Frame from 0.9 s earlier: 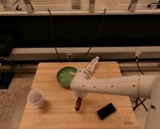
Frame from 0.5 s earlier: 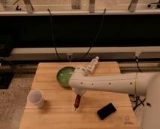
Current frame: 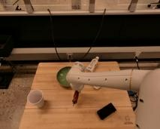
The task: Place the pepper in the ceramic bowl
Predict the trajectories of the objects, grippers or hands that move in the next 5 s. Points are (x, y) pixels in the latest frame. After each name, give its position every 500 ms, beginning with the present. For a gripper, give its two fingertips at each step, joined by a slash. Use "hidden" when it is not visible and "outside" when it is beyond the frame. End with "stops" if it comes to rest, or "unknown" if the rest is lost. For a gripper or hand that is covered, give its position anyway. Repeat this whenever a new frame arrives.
dark red pepper: (76, 97) (74, 93) (73, 90) (72, 86) (72, 84) (72, 82) (72, 81) (72, 81) (72, 80) stops
robot's right gripper: (78, 92)/(77, 91) (76, 88)/(75, 87) (75, 85)/(74, 84) (74, 82)/(73, 81) (73, 79)/(73, 79) (74, 78)/(73, 78) (75, 78)/(71, 77) (76, 78)/(71, 76) (77, 78)/(69, 76) stops

